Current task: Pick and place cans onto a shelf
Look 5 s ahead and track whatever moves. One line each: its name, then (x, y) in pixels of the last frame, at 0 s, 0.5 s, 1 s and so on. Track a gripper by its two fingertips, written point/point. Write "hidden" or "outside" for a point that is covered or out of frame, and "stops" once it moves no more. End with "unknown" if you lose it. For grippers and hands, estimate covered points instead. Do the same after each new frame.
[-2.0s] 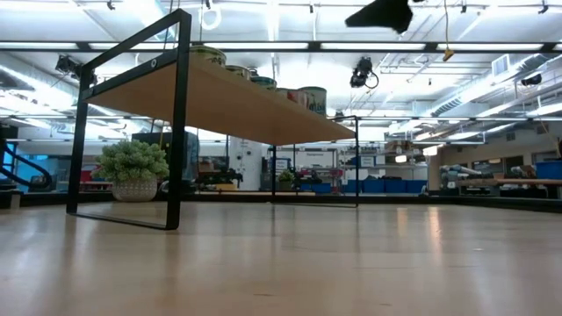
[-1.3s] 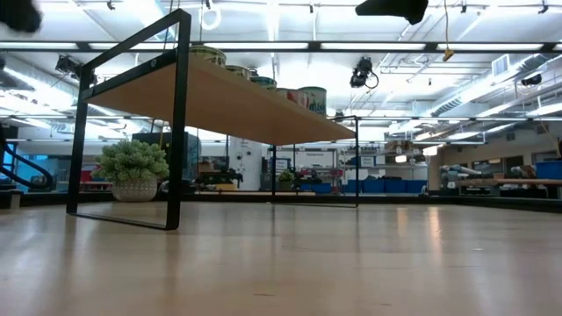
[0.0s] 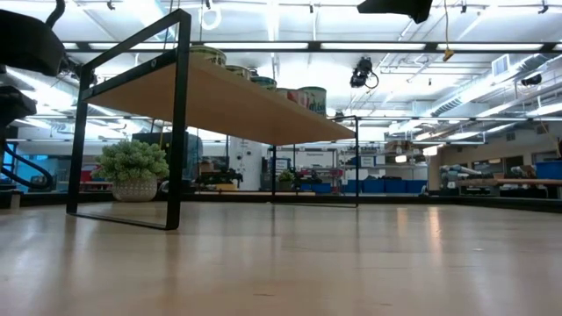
robot's left gripper: outside outside outside outside (270, 51)/(278, 31) (256, 74)/(251, 54) (261, 77)/(256, 60) (285, 21)/outside outside outside outside
robot's right gripper: outside/(359, 10) outside/(357, 11) outside/(354, 18) outside/(368, 12) outside/(377, 9) outside/(376, 7) outside/(376, 6) outside/(358, 20) (297, 1)/(306, 36) (246, 20)/(264, 57) (243, 59)/(264, 86)

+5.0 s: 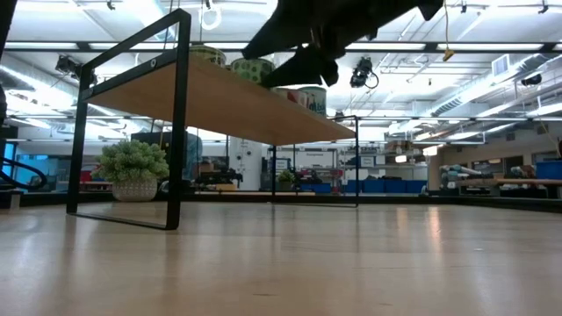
green peas can: (252, 80) (250, 85) (253, 85) (253, 85) (248, 83) (243, 82) (238, 80) (238, 80) (238, 80) (239, 80) hidden
robot's left gripper: outside outside outside outside outside outside outside (224, 33)/(206, 7) (194, 22)/outside (180, 55)/(168, 31) (173, 39)/(160, 14)
robot's right gripper: (243, 59)/(264, 86) (256, 88)/(280, 99) (243, 22)/(263, 45) (243, 43)/(261, 60) (246, 66)/(258, 72) (259, 70)/(268, 75) (271, 43)/(279, 57) (289, 17)/(291, 42) (271, 33)/(276, 60) (257, 47)/(269, 67) (239, 29)/(257, 54)

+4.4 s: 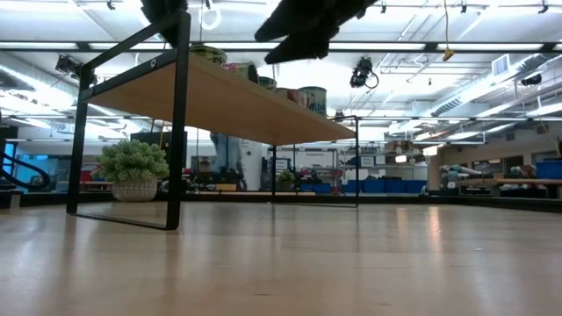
green peas can: (239, 80) hidden hidden hidden (266, 68) (306, 60) (387, 95) (477, 164) (490, 191) (483, 195) (482, 195)
robot's left gripper: (182, 51)/(168, 26) (175, 47)/(162, 25) (168, 22)/outside (166, 20)/outside (164, 15)/outside (171, 11)/outside (178, 7)/outside (179, 7)/outside (174, 6)/outside stops
robot's right gripper: (255, 42)/(267, 63) (242, 34)/(259, 58) (223, 50)/(246, 72) (222, 80)/(246, 97) (240, 77)/(254, 87) (294, 47)/(298, 67) (431, 73)/(407, 95) (512, 160)/(465, 170) (531, 199)/(477, 199) (505, 171)/(452, 172) (500, 144)/(472, 150)

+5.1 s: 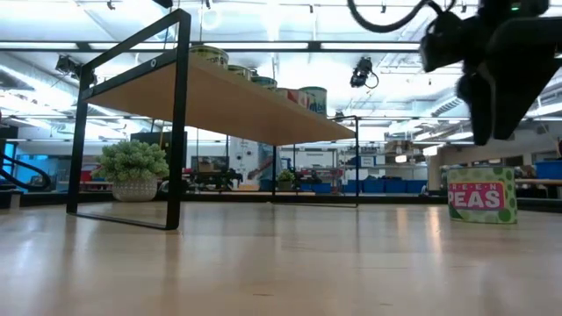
green peas can: (482, 195) (469, 195) (456, 194) (451, 194) (451, 194) (439, 194) (426, 194) (421, 194) stops
robot's right gripper: (498, 142)/(480, 147) (529, 181)/(510, 180) (481, 198)/(470, 181) (486, 179)/(477, 173) (465, 172)/(468, 172) (463, 176)/(456, 163) (444, 158)/(446, 152) (462, 188)/(463, 190) (446, 190)/(455, 193) (433, 187)/(443, 194) (413, 188)/(428, 193)

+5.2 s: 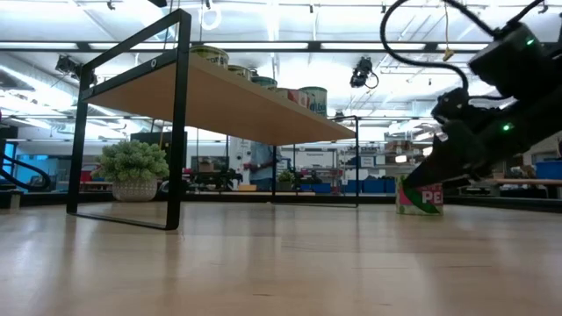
green peas can: (419, 194) (397, 169) (376, 144) (346, 123) (312, 106) (277, 89) (270, 85) (270, 85) (269, 86) stops
robot's right gripper: (401, 186)/(416, 191) (389, 184)/(400, 191) (357, 149)/(365, 159) (319, 70)/(325, 91) (281, 42)/(291, 63) (245, 71)/(258, 87) (246, 74)/(260, 92) (247, 36)/(260, 54) (294, 41)/(304, 60) (281, 91)/(298, 100) (281, 98)/(299, 103)

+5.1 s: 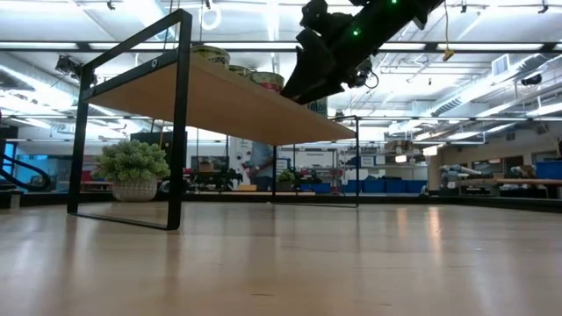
robot's right gripper: (281, 97)/(300, 102) (289, 73)/(298, 81) (298, 69)/(297, 78) (294, 81)/(294, 91) (284, 71)/(291, 83) (309, 82)/(308, 90) (306, 78)/(306, 86) (306, 83)/(307, 90) (306, 88)/(307, 95) (303, 81)/(304, 91) (302, 68)/(305, 77)

